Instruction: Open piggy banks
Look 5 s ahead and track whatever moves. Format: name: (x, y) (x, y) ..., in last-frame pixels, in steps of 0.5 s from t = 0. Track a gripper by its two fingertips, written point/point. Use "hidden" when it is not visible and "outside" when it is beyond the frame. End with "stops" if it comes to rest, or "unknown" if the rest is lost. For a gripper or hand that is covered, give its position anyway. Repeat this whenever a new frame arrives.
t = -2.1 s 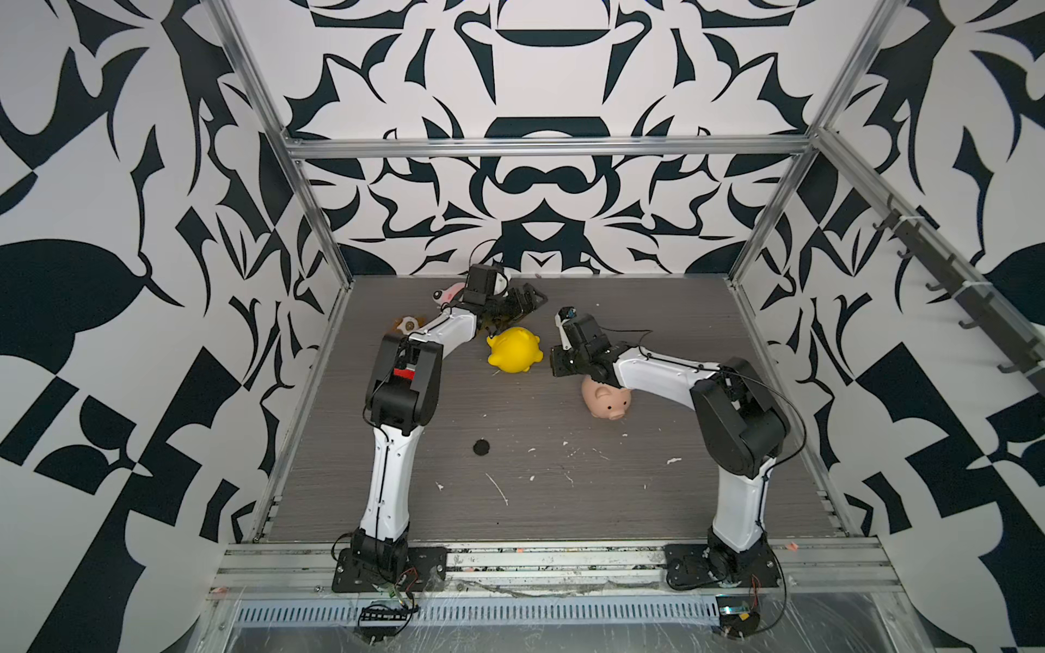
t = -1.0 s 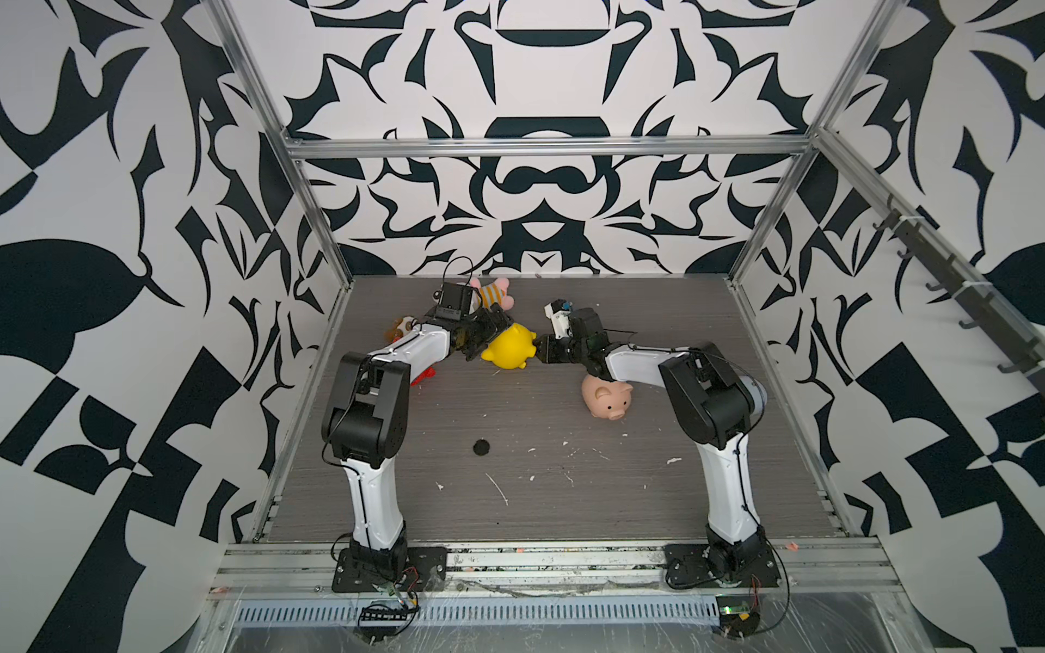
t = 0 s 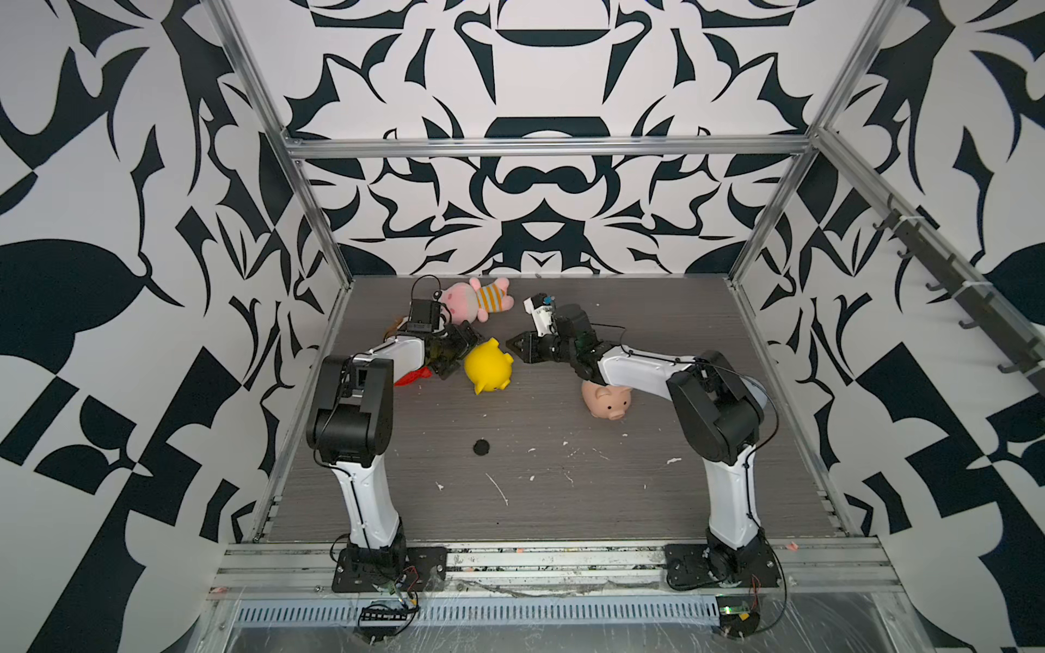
yellow piggy bank: (488, 366) (480, 364) (491, 365) (507, 375) (496, 382) stops
black round plug: hidden hidden (508, 369) (527, 370) (518, 377) stops
left gripper: (456, 369)/(478, 338) (456, 366)/(482, 335) (467, 353)/(495, 326) (483, 363)/(514, 335) (473, 372)/(506, 348) (475, 374)/(509, 353) (475, 371)/(511, 356) (476, 379)/(511, 368) stops
right gripper: (508, 348)/(508, 340) (500, 375)/(500, 367) (504, 372)/(504, 365) (528, 370)/(528, 364) (537, 369)/(537, 362) (539, 372)/(539, 366) (526, 387)/(526, 380) (523, 390)/(523, 383) (519, 393)/(519, 386) stops

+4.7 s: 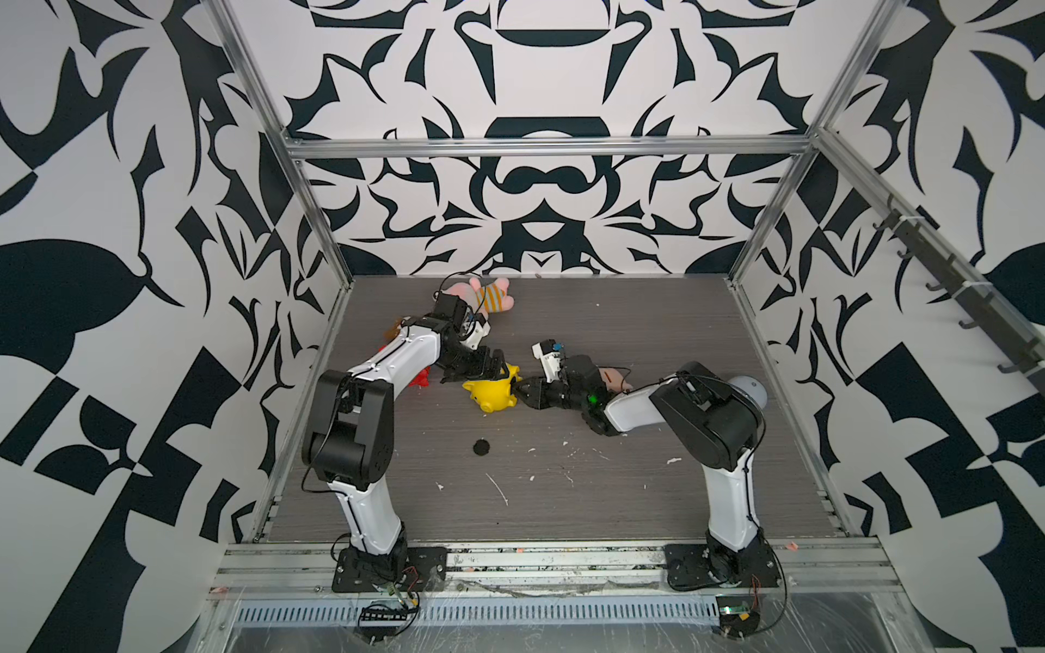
yellow piggy bank: (493, 387) (493, 382) (486, 387) (478, 392) (486, 403) (495, 404) (496, 403) (494, 405) (494, 412) (493, 422) (494, 423)
right gripper: (513, 390)/(513, 384) (516, 387)/(516, 379) (497, 402)/(497, 394) (479, 417)/(477, 408) (499, 414)/(499, 406) (518, 401)/(519, 393) (528, 389)/(529, 383) (519, 389)/(519, 383) (513, 397)/(513, 390) stops

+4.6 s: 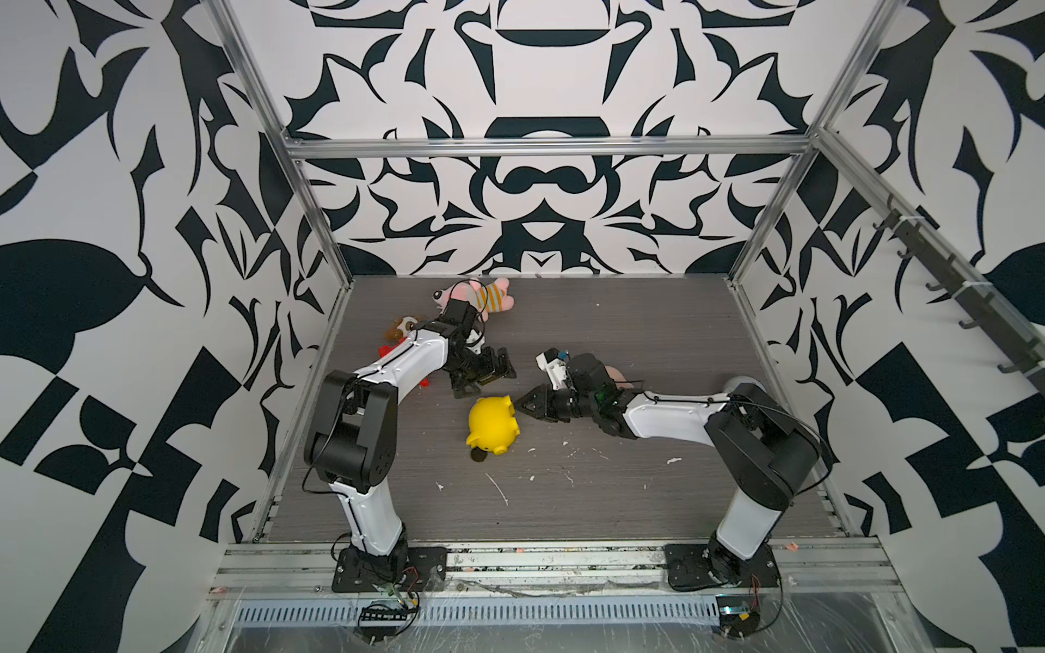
left gripper: (478, 390)/(514, 372) (476, 401)/(509, 378) (473, 411)/(505, 384) (470, 421)/(500, 390) (473, 416)/(506, 389) (476, 412)/(511, 389) (478, 411)/(512, 389) (477, 409)/(511, 386) (474, 405)/(507, 381) stops

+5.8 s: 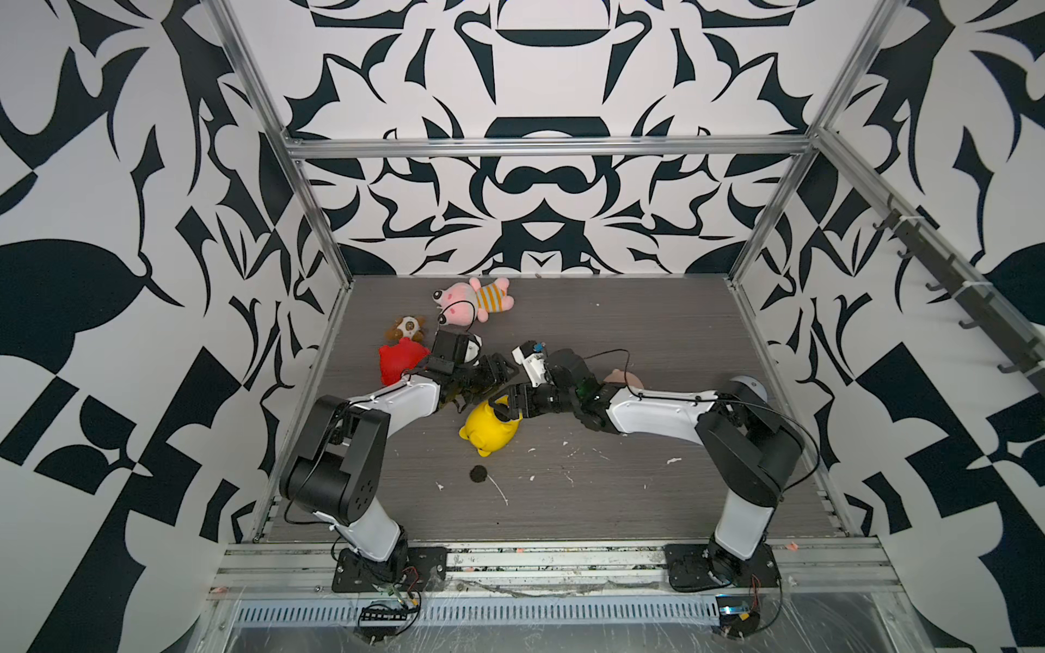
yellow piggy bank: (490, 426) (477, 429) (477, 429) (479, 428) (483, 425) (496, 415) (501, 410) (501, 410) (502, 412) (508, 417) (522, 418)
black round plug: (501, 411) (478, 415) (478, 415) (480, 414) (487, 412) (506, 409) (503, 408) (503, 408) (504, 408) (512, 407) (531, 405)
left gripper: (480, 398)/(514, 371) (461, 398)/(492, 367) (431, 415)/(454, 392) (438, 447)/(458, 421) (446, 465)/(464, 436) (457, 421)/(475, 398) (463, 388)/(485, 368) (457, 388)/(487, 358) (468, 401)/(493, 370) (471, 417)/(494, 384) (476, 420)/(499, 390)
right gripper: (498, 418)/(490, 400) (492, 418)/(486, 405) (505, 403)/(490, 390) (495, 407)/(481, 395) (492, 412)/(479, 400) (510, 419)/(504, 405) (524, 412)/(515, 399) (531, 394)/(520, 383) (508, 417)/(497, 407) (516, 416)/(504, 410) (536, 407)/(523, 404)

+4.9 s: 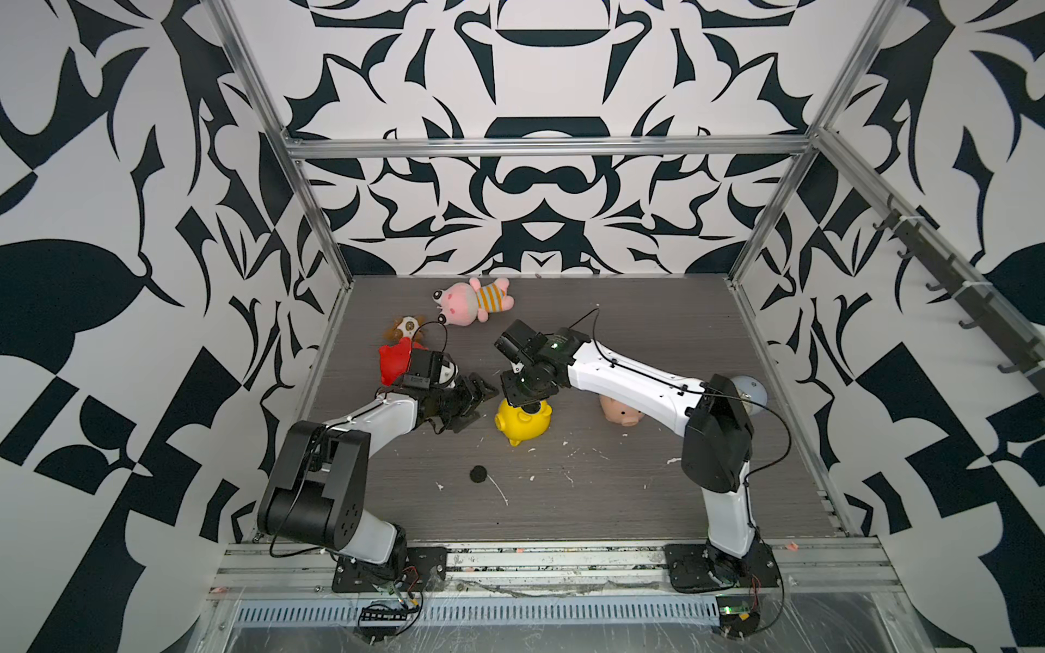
black round plug: (531, 405) (531, 403) (531, 403) (531, 403) (531, 405) (529, 406) (527, 406) (531, 408) hidden hidden (550, 439)
left gripper: (475, 421)/(498, 392) (480, 415)/(505, 384) (487, 424)/(514, 390) (488, 421)/(514, 386) (488, 421)/(512, 387) (487, 425)/(509, 388) (485, 429)/(506, 389) (491, 431)/(513, 393) (500, 397)/(524, 362) (505, 390)/(524, 354) (509, 393)/(524, 356)
right gripper: (536, 408)/(522, 405) (536, 402)/(526, 398) (536, 402)/(526, 398) (534, 407)/(525, 402) (535, 409)/(524, 406) (534, 411)/(523, 408) (532, 413)/(521, 410) (536, 416)/(524, 411) (540, 428)/(529, 420) (544, 424)/(532, 418) (554, 411)/(544, 404)

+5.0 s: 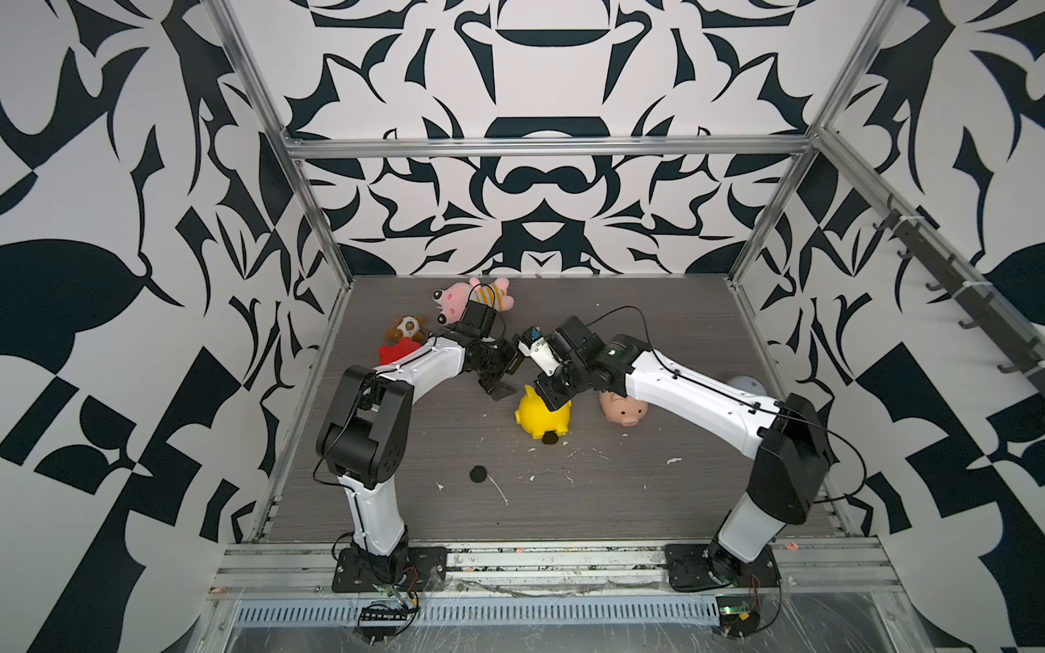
yellow piggy bank: (542, 413) (537, 398) (534, 400) (524, 389) (508, 371) (494, 363) stops
pink piggy bank: (622, 400) (622, 400) (622, 400) (622, 400) (622, 400) (622, 400) (624, 398) (617, 395) (596, 390) stops
left gripper: (509, 393)/(524, 356) (501, 385)/(529, 351) (485, 365)/(514, 339) (453, 361)/(475, 337) (426, 358)/(444, 335) (444, 349)/(461, 325) (500, 358)/(524, 335) (539, 355)/(560, 336) (536, 362)/(556, 343) (562, 370)/(583, 354) (585, 377)/(607, 364)
right gripper: (554, 410)/(544, 403) (557, 421)/(545, 408) (554, 422)/(543, 411) (536, 413)/(524, 400) (513, 397)/(501, 382) (505, 380)/(495, 362) (580, 370)/(572, 352) (625, 411)/(620, 392) (590, 424)/(581, 406) (607, 418)/(599, 400) (622, 413)/(616, 395)

